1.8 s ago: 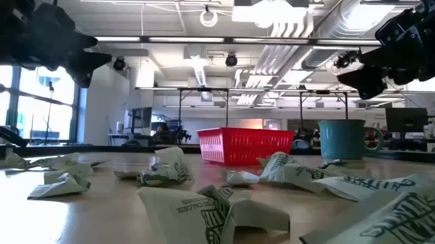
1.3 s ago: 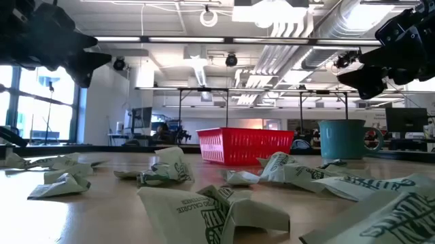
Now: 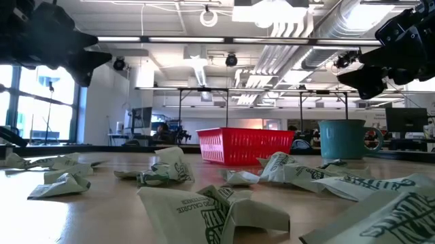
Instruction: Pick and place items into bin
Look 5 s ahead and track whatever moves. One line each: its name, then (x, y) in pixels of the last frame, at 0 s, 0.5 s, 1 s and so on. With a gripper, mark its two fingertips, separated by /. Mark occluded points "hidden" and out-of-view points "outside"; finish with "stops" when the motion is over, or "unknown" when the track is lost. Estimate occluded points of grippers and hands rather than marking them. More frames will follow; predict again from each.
robot's left gripper: (112, 57)/(98, 40) (118, 44)/(113, 21) (118, 53)/(116, 31) (118, 49)/(115, 26) (118, 47)/(113, 22) (113, 24)/(109, 11) (116, 25)/(116, 25) (127, 56)/(128, 45) (130, 69)/(132, 58) stops
robot's right gripper: (358, 62)/(338, 80) (358, 62)/(338, 80) (334, 33)/(329, 53) outside/(339, 23) (343, 2)/(335, 34) (304, 13)/(308, 42) (328, 95)/(348, 113) outside outside outside outside

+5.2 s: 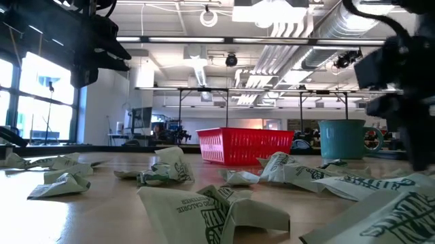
crumpled sweetener packet: (405, 175) (410, 175) (410, 175) (299, 108) (250, 102) hidden hidden hidden hidden hidden hidden
robot's left gripper: (129, 69)/(131, 57) (129, 69)/(131, 57) (129, 69)/(131, 57) (129, 69)/(131, 57) (129, 69)/(131, 57) (127, 76)/(129, 64) (122, 92)/(125, 81) stops
robot's right gripper: outside/(419, 172) outside/(383, 165) (422, 185)/(407, 182) (291, 104)/(291, 104) (248, 112)/(250, 113) (250, 104)/(260, 115) (282, 133)/(298, 137) (281, 143)/(295, 148) (270, 160)/(287, 162) (282, 183)/(294, 179) (274, 121)/(276, 121)

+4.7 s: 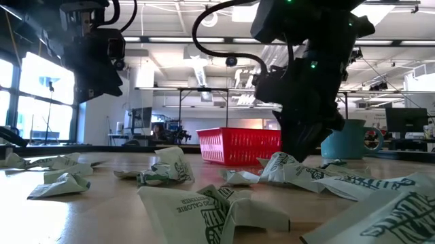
crumpled sweetener packet: (56, 161) (56, 161) (56, 161) (56, 161) (56, 161) (53, 162) (50, 162) (98, 131) (146, 100) (185, 75) hidden
robot's left gripper: (121, 93)/(122, 83) (122, 93)/(123, 83) (105, 110)/(110, 100) (70, 126)/(79, 118) (63, 157)/(76, 150) (64, 158)/(79, 150) (67, 169)/(78, 164) (73, 163)/(73, 163) (128, 121)/(129, 121) (209, 79)/(209, 79) (232, 115)/(240, 110)
robot's right gripper: (297, 183)/(302, 182) (247, 94)/(248, 94) (229, 111)/(243, 119) (262, 116)/(276, 119) (261, 116)/(275, 118) (264, 117)/(278, 118) (270, 119)/(283, 120) (277, 119)/(288, 118) (284, 105)/(295, 102) (317, 90)/(328, 86) (319, 91)/(330, 88)

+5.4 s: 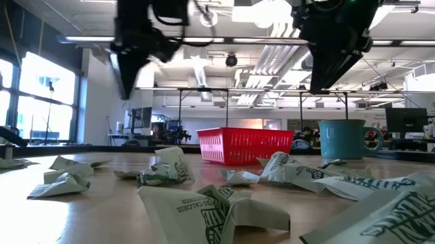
crumpled sweetener packet: (97, 163) (97, 163) (91, 164) (86, 165) (113, 151) hidden hidden hidden hidden hidden hidden
crumpled sweetener packet: (8, 163) (8, 163) (8, 163) (8, 163) (8, 163) (8, 163) (8, 163) (8, 163) (8, 163) (16, 163) (79, 151)
crumpled sweetener packet: (24, 163) (24, 163) (24, 163) (24, 163) (24, 163) (24, 163) (24, 163) (24, 163) (24, 163) (23, 163) (12, 163)
robot's left gripper: (123, 99)/(127, 100) (97, 132)/(105, 127) (95, 156)/(104, 155) (92, 170)/(98, 173) (161, 135)/(162, 135) (246, 110)/(250, 108) (143, 115)/(150, 115) (28, 122)/(35, 130) outside/(11, 158) (6, 169)/(13, 173) (81, 155)/(81, 155)
robot's right gripper: (313, 93)/(322, 89) (303, 109)/(309, 108) (313, 121)/(317, 119) (312, 121)/(316, 118) (315, 106)/(320, 103) (340, 94)/(347, 91) (325, 96)/(330, 93) (295, 94)/(301, 94) (294, 93)/(301, 94) (294, 93)/(301, 94) (299, 95)/(305, 95)

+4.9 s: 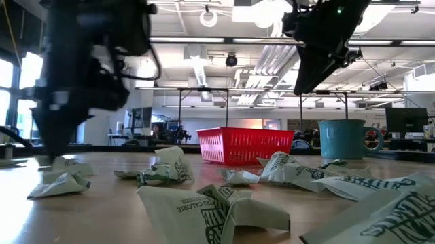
crumpled sweetener packet: (54, 161) (179, 108) hidden hidden hidden hidden hidden hidden hidden hidden hidden
crumpled sweetener packet: (12, 163) (12, 163) (12, 163) (12, 163) (12, 163) (12, 163) (77, 152) (159, 138) (241, 125) hidden hidden
robot's left gripper: (58, 163)/(58, 163) (185, 109)/(185, 109) (242, 109)/(246, 107) (126, 106)/(134, 108) (38, 131)/(50, 138) outside/(4, 151) outside (160, 108)/(160, 108) (229, 115)/(236, 109) (158, 99)/(166, 95) (97, 119)/(102, 118)
robot's right gripper: (297, 95)/(303, 94) (317, 101)/(322, 98) (347, 97)/(351, 93) (336, 96)/(341, 93) (316, 97)/(319, 95) (309, 94)/(314, 94) (309, 94)/(316, 94) (319, 94)/(324, 93) (350, 92)/(354, 90) (356, 108)/(335, 112) (352, 147)/(328, 150)

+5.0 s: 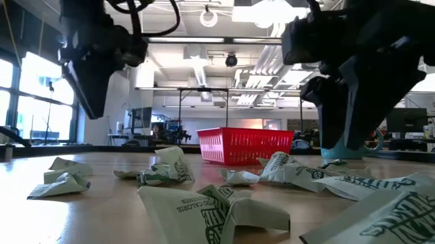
crumpled sweetener packet: (332, 165) (332, 164) (330, 167) (319, 153) (277, 94) hidden hidden hidden hidden hidden hidden
robot's left gripper: (97, 119)/(102, 118) (84, 123)/(87, 122) (83, 123)/(86, 122) (83, 123)/(86, 123) (92, 122)/(96, 121) (97, 122)/(102, 120) (97, 122)/(101, 120) (95, 122)/(101, 120) (96, 122)/(102, 120) (96, 122)/(102, 120) (88, 123)/(93, 119)
robot's right gripper: (352, 147)/(328, 150) (335, 154)/(320, 158) (317, 177)/(310, 178) (308, 158)/(308, 158) (262, 102)/(263, 103) (293, 107)/(295, 118) (381, 146)/(338, 138) (389, 186)/(330, 172) (346, 183)/(327, 179) (279, 123)/(279, 123) (258, 125)/(261, 127)

